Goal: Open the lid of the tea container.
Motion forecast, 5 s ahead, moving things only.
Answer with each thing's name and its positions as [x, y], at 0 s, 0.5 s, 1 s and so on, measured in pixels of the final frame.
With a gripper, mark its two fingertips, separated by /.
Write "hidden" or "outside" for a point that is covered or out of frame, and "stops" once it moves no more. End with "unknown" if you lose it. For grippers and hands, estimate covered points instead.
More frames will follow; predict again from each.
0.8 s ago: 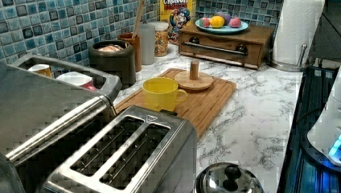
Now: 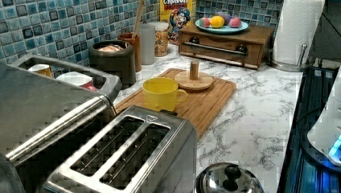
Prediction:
black robot gripper: outside outside [177, 38]/[204, 37] [178, 39]/[206, 37] [181, 47]/[208, 45] [182, 63]/[208, 61] [180, 65]/[203, 65] [182, 71]/[201, 70] [185, 76]/[199, 75] [189, 79]/[201, 77] [193, 79]/[204, 77]

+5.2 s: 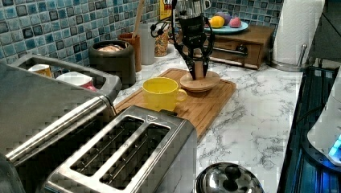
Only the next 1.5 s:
round wooden lid with peg handle: [200, 79] [182, 61] [175, 42] [172, 27]
black robot gripper: [194, 79]/[205, 77] [177, 61]/[188, 58] [170, 42]/[181, 39] [166, 27]/[178, 24]

